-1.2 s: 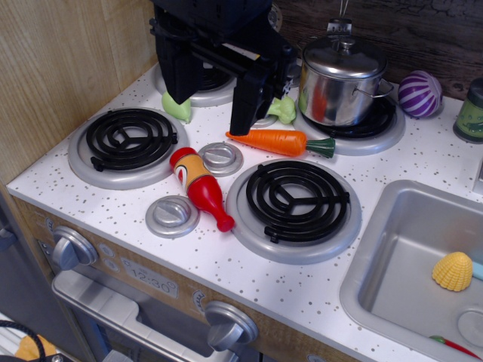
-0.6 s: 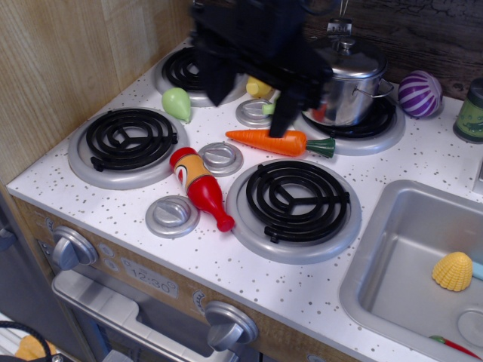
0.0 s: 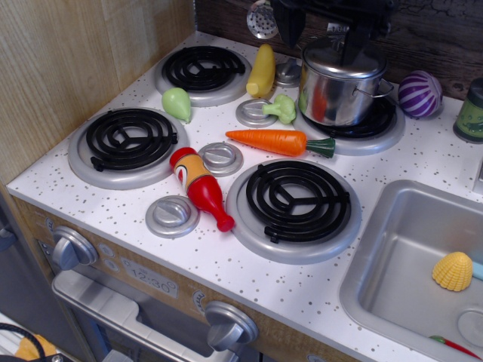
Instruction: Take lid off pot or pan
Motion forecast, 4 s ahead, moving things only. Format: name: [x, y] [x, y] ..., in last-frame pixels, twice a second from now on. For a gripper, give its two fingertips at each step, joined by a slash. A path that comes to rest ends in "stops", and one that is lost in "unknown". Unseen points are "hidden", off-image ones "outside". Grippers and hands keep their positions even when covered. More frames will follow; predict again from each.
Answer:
steel pot lid: [344, 57] [344, 57] [344, 57] [344, 57] [345, 59] [341, 44] [337, 69] [322, 147] [299, 190]
steel pot: [342, 85] [342, 85] [342, 85] [342, 85] [343, 88] [337, 92] [330, 94] stops
green toy broccoli: [281, 109] [281, 109] [281, 109] [281, 109] [281, 109] [272, 115] [264, 121] stops
black robot gripper: [291, 47]/[348, 66] [312, 48]/[364, 63] [319, 44]/[366, 59] [323, 38]/[366, 52] [334, 43]/[357, 50] [338, 28]/[354, 32] [333, 48]/[356, 54] [313, 124]/[340, 131] [288, 165]/[320, 173]

